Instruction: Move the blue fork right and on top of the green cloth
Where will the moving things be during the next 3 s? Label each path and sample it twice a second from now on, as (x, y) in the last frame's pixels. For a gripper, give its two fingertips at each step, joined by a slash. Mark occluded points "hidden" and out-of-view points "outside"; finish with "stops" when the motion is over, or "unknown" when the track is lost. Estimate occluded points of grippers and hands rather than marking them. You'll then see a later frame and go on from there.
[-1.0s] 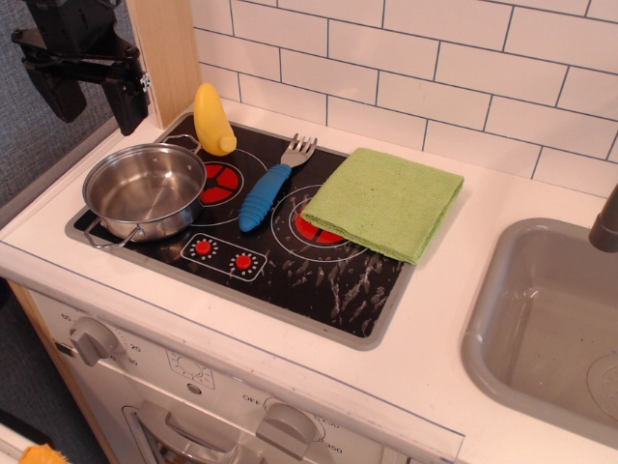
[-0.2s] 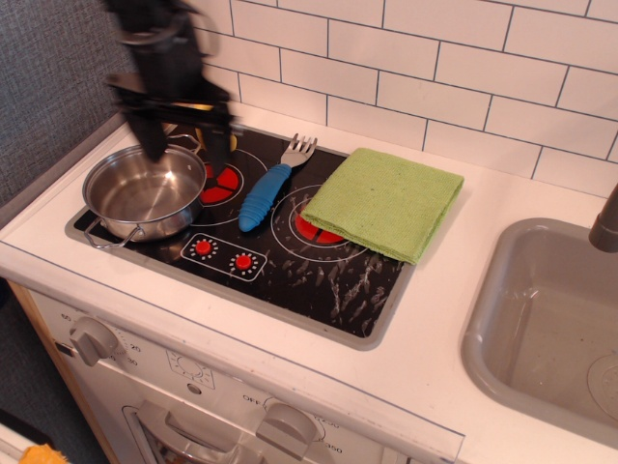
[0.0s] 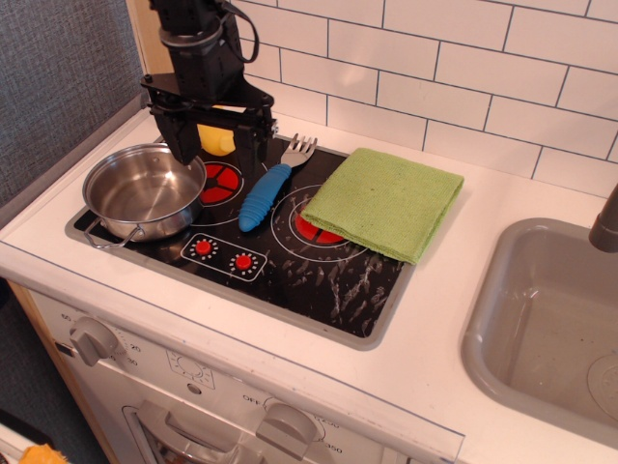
blue-handled fork: (274, 185) (269, 184) (249, 185) (297, 174) (374, 158) (359, 183) (357, 197)
black robot gripper: (185, 162)/(250, 173) (211, 195)/(273, 208) (224, 201)/(268, 212) (274, 190)/(309, 200) (351, 171)/(386, 182) (333, 179)/(375, 194) (297, 162)/(359, 188)

